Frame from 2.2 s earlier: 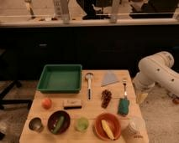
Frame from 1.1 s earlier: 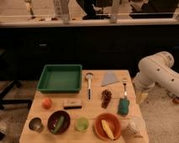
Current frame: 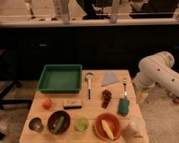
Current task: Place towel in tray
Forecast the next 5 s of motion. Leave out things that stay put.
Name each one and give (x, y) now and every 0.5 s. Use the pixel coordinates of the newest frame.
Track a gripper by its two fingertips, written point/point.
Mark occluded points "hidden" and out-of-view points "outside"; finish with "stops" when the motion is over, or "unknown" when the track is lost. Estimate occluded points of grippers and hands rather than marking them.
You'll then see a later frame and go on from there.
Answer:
robot's right gripper: (139, 103)/(133, 83) (139, 101)/(135, 81) (131, 100)/(128, 81) (123, 98)/(119, 80) (119, 94)/(115, 77) (119, 95)/(115, 77) (119, 94)/(116, 76) (117, 93)/(114, 75) (114, 91)/(111, 75) (111, 89)/(110, 74) (110, 88)/(108, 73)

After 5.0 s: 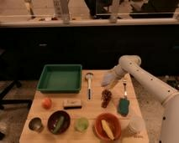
robot's right gripper: (110, 88)/(108, 73) (109, 88)/(108, 73) (109, 87)/(108, 73) (107, 87)/(107, 72) (106, 87)/(105, 72) (106, 87)/(104, 73) (106, 88)/(103, 74) (106, 89)/(103, 75) (105, 89)/(102, 76) (105, 86)/(103, 79) (104, 82)/(104, 82)

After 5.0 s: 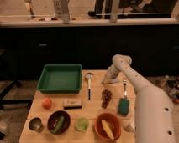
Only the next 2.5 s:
grey towel: (110, 79) (110, 79) (109, 79) (109, 79) (106, 79) (103, 79)
robot's right gripper: (104, 82)/(104, 82) (105, 81)/(105, 80) (105, 79)/(104, 78) (103, 78)/(102, 77) (98, 77)/(98, 76) (97, 76)/(96, 75)

